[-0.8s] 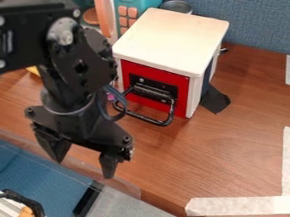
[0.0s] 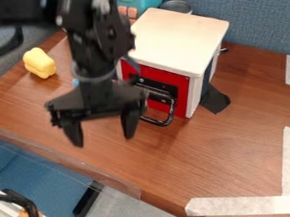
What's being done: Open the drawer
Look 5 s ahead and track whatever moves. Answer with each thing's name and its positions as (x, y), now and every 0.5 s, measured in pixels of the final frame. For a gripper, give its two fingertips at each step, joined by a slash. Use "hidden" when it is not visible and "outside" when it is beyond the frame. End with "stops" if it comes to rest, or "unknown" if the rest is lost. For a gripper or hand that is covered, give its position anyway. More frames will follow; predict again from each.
red-fronted drawer with black handle: (165, 71) (165, 71) (165, 71) (165, 71) (164, 73) (162, 76) (160, 78) (153, 91) (146, 101) (142, 108) (140, 113)
black robot gripper: (79, 146)/(129, 138) (91, 123)/(131, 102) (103, 114)/(135, 91) (110, 119)/(138, 96) (117, 127)/(139, 107) (124, 134)/(140, 119) (130, 140)/(140, 130) (120, 160)/(130, 149) (109, 173)/(119, 162) (100, 181)/(112, 171) (99, 189)/(113, 178)

